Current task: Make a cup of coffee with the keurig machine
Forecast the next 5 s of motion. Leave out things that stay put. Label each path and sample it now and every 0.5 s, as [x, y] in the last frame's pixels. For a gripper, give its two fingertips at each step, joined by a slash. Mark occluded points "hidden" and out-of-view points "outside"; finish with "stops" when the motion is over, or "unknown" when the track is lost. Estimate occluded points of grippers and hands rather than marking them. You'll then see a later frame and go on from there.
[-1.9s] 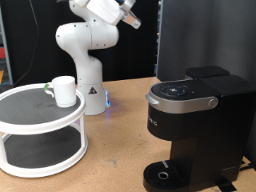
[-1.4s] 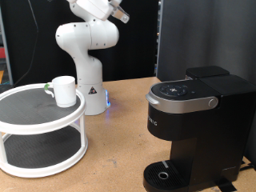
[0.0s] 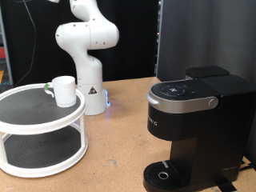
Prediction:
gripper: [96, 5]/[96, 5] outside outside [51, 1]/[51, 1] [51, 6]/[51, 6] [50, 23]/[51, 23] [49, 37]/[49, 37] [48, 50]/[48, 50] [47, 64]/[47, 64] [43, 74]/[46, 69] [41, 82]/[46, 73]

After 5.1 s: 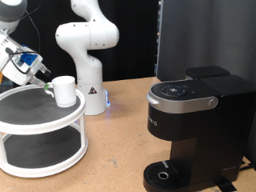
white mug with green-marked handle: [64, 92] [64, 92] [64, 92] [64, 91] [64, 88] [68, 77] [74, 73] [92, 83] [108, 89] [112, 95] [115, 114]
gripper: [41, 82]/[47, 73] [46, 86]/[50, 76] [47, 91]/[52, 81] [49, 92]/[54, 82] [51, 88]/[53, 85] [52, 86]/[52, 85] [58, 70]/[58, 69] [65, 71]/[66, 70] [84, 81]/[85, 80] [99, 84]/[100, 83] [98, 93]/[99, 92]

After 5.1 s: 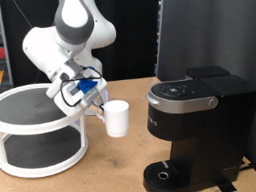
white mug with green-marked handle: [116, 118] [118, 135] [123, 140] [131, 141] [140, 145] [151, 151] [157, 156] [160, 161] [162, 164] stops
gripper: [99, 98]/[100, 96] [105, 115]/[106, 114] [107, 129]/[108, 128] [113, 132]/[114, 131] [122, 132]/[123, 131] [131, 137]/[132, 136] [141, 143]/[142, 142] [146, 148]/[147, 146] [148, 153]/[148, 152] [149, 156]/[150, 153] [141, 153]/[148, 139]

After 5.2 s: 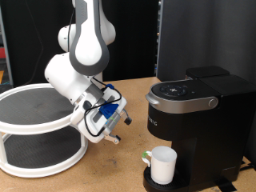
gripper: [134, 149]/[142, 133] [121, 140]/[130, 124] [122, 125]/[129, 108] [123, 113]/[130, 94] [136, 93]/[142, 73] [146, 66]/[150, 47] [147, 54]/[150, 37] [149, 52]/[149, 41] [149, 51]/[142, 44] [158, 50]/[151, 44] [179, 42]/[171, 39]

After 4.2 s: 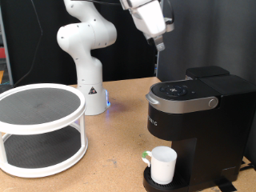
gripper: [154, 51]/[147, 42] [167, 46]/[159, 43] [187, 43]/[178, 40] [195, 42]/[185, 39] [189, 48]/[178, 42] [183, 54]/[176, 52] [174, 65]/[173, 65] [173, 83]/[173, 83] [173, 90]/[173, 90] [171, 89]/[171, 89] [170, 90]/[170, 90]

